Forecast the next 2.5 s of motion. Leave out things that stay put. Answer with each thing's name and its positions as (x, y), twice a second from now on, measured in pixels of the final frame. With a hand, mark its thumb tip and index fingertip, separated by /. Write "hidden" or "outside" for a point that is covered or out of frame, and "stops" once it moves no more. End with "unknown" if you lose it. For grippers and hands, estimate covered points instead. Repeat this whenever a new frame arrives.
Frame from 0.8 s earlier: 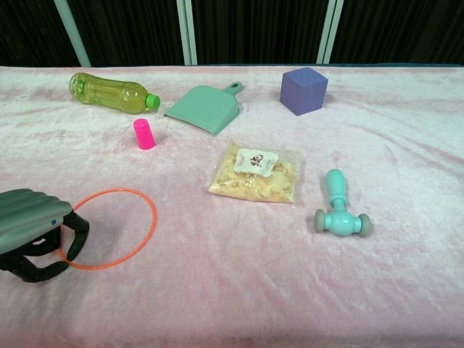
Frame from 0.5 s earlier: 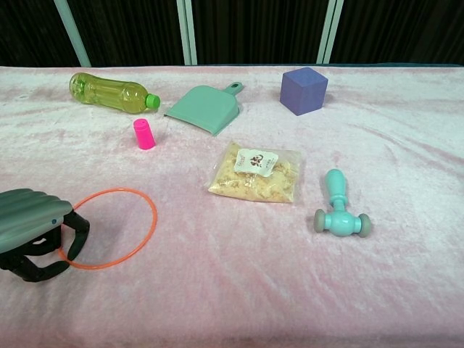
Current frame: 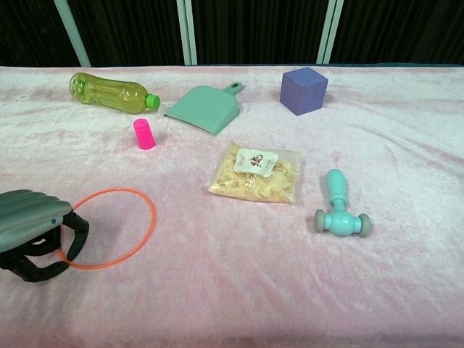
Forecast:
orange plastic ring: (106, 228) (104, 207) (119, 147) (136, 99) (137, 129) (138, 141)
robot hand: (67, 265)/(70, 260) (65, 236)/(67, 231) (85, 175)/(87, 169) (108, 124)/(109, 117) (123, 162)/(129, 142) (127, 176)/(145, 142)

